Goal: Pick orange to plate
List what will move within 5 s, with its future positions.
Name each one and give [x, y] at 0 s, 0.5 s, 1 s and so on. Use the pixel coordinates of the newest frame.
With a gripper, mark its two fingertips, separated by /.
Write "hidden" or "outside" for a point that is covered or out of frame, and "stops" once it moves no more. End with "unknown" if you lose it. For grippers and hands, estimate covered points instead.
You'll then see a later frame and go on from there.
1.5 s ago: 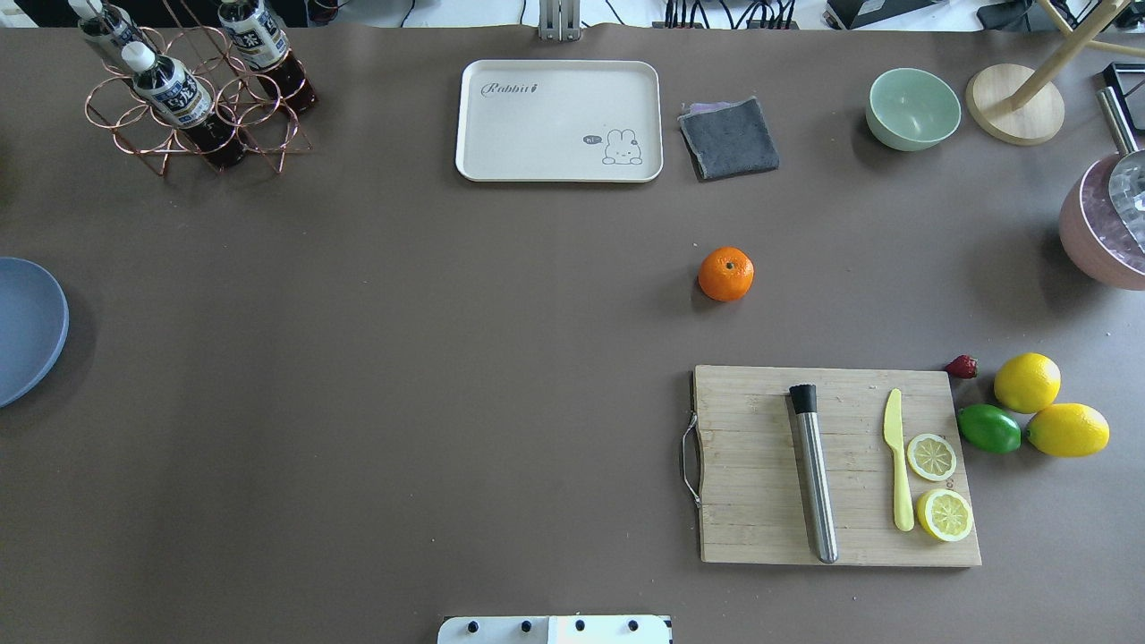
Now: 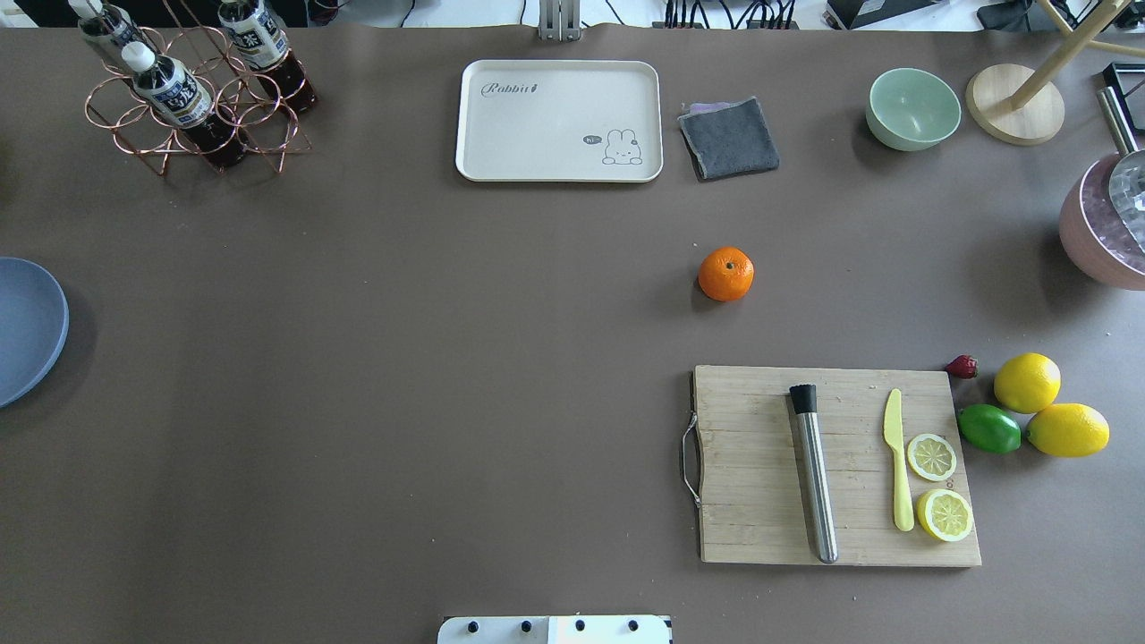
blue plate: [0, 334] [0, 334] [0, 334] [0, 334] [0, 334] [0, 334] [2, 321] [82, 266] [280, 267] [452, 316] [554, 361]
robot's left gripper: outside outside outside outside outside outside outside outside [183, 282]/[185, 282] [400, 337]/[402, 336] [470, 386]/[472, 385]
robot's right gripper: outside outside outside outside outside outside outside [1093, 261]/[1141, 232] [949, 259]/[1006, 239] [790, 289]/[851, 277] [720, 292]/[782, 281]

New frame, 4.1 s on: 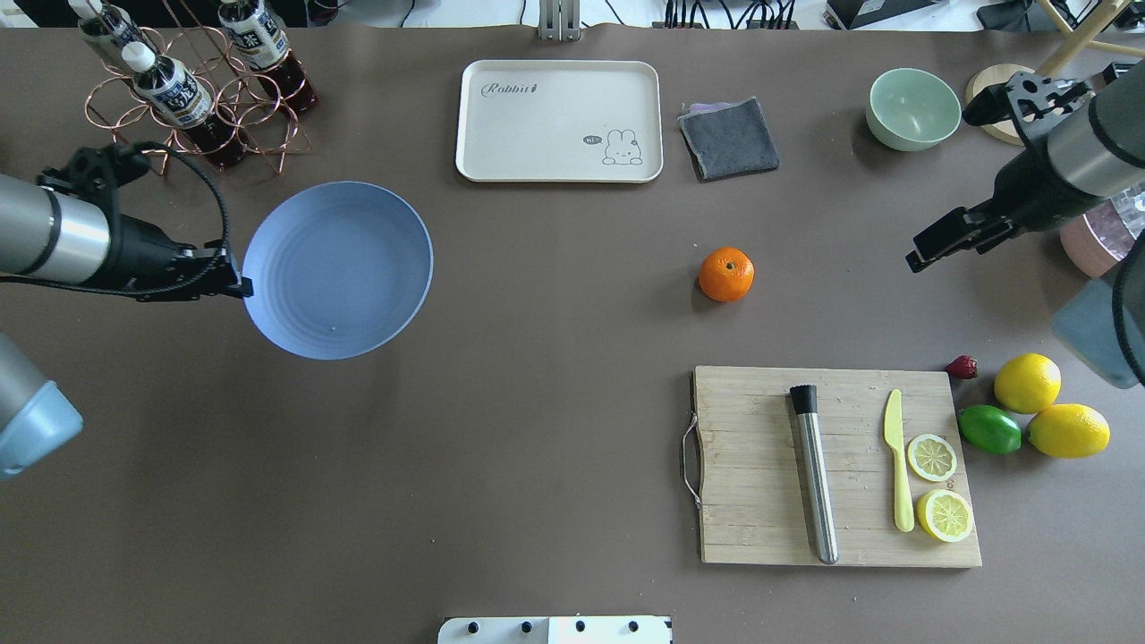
blue plate: [336, 270] [492, 331] [556, 366] stops
orange: [725, 274] [725, 274] [725, 274] [723, 274] [716, 268] [666, 289] [597, 343] [558, 384] stops
robot's left gripper: [249, 293]/[251, 293] [437, 355]/[440, 354] [471, 389]/[473, 388] [472, 392]/[475, 391] [474, 392]/[476, 391] [442, 380]/[490, 366] [349, 327]/[413, 314] [315, 311]/[379, 300] [315, 315]/[379, 305] [316, 315]/[380, 305] [311, 301]/[374, 290]
robot's right gripper: [909, 266]/[969, 248] [762, 294]/[824, 283] [707, 287]/[768, 277] [692, 275]/[752, 266] [695, 269]/[741, 262] [647, 264]/[698, 263] [555, 350]/[610, 352] [525, 380]/[579, 381] [530, 381]/[583, 382] [531, 379]/[587, 380] [537, 338]/[608, 343]

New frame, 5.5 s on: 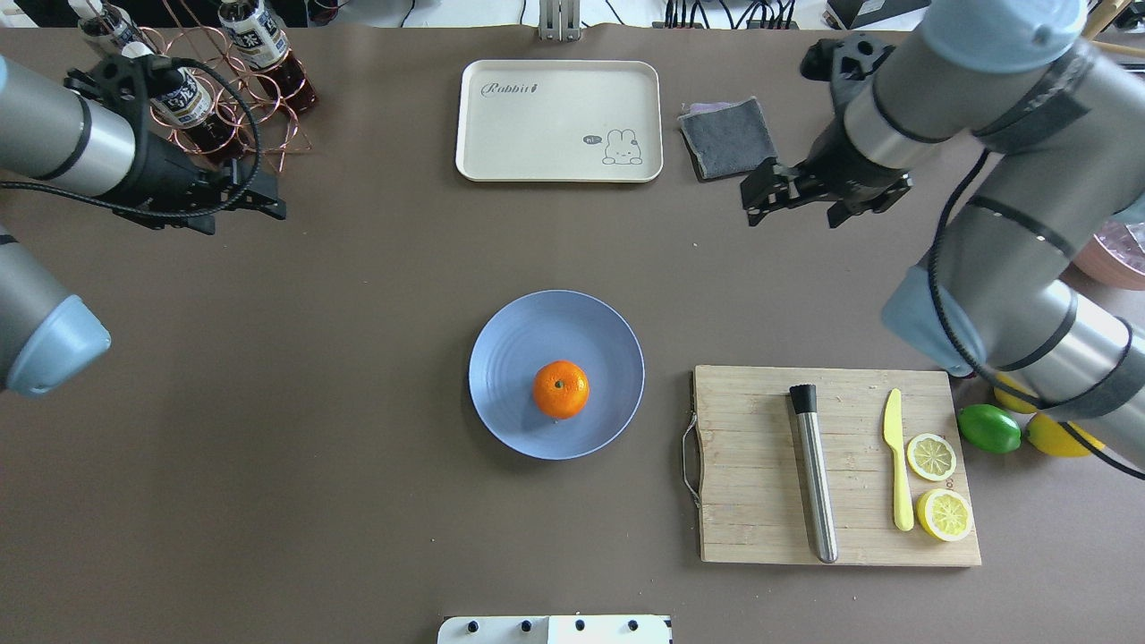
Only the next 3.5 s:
robot's left gripper: [207, 228]/[271, 214] outside outside outside outside outside stops
robot's right gripper: [758, 220]/[831, 220] [1122, 186]/outside outside outside outside outside stops

